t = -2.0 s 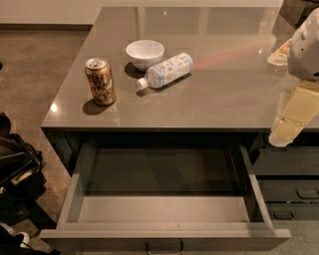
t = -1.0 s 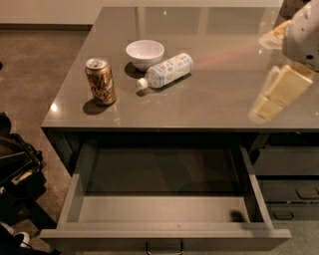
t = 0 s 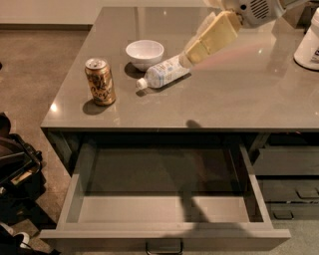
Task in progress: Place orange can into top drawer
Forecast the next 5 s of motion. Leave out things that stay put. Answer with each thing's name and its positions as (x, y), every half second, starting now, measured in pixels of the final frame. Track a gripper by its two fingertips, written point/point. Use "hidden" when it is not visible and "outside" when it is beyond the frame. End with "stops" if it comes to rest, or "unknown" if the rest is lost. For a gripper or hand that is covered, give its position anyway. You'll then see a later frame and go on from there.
robot gripper: (183, 62)/(205, 1) (164, 65)/(192, 4) (125, 73)/(152, 11) (120, 81)/(142, 22) (118, 84)/(142, 27) (100, 84)/(123, 32) (88, 88)/(110, 42) (87, 87)/(110, 42) (82, 88)/(106, 43) (77, 91)/(102, 46) (76, 95)/(101, 51)

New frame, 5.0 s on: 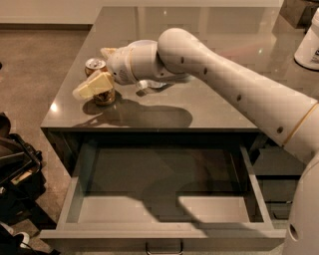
orange can: (100, 82) (99, 82) (98, 82) (96, 81) (94, 81) (94, 85) (100, 95) (94, 130) (92, 162) (120, 160) (135, 158)
robot gripper: (76, 95)/(101, 51) (74, 92)/(97, 54) (74, 91)/(93, 57) (77, 83)/(91, 61) (77, 82)/(91, 61) (77, 86)/(91, 64) (81, 95)/(98, 71) (73, 132)/(93, 105) (69, 166)/(92, 138) (99, 161)/(121, 139) (117, 157)/(137, 139)

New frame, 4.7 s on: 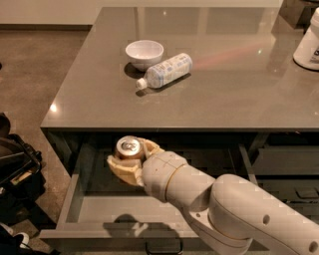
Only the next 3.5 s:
orange can: (130, 159) (137, 157) (141, 161) (142, 167) (143, 169) (143, 169) (141, 162) (138, 156)
robot gripper: (110, 160)/(131, 139) (120, 156)/(140, 139) (125, 158)/(146, 144) (127, 162)/(148, 150) (128, 164)/(149, 153) (128, 164)/(149, 152) (121, 171)/(160, 151) (113, 178)/(170, 149)

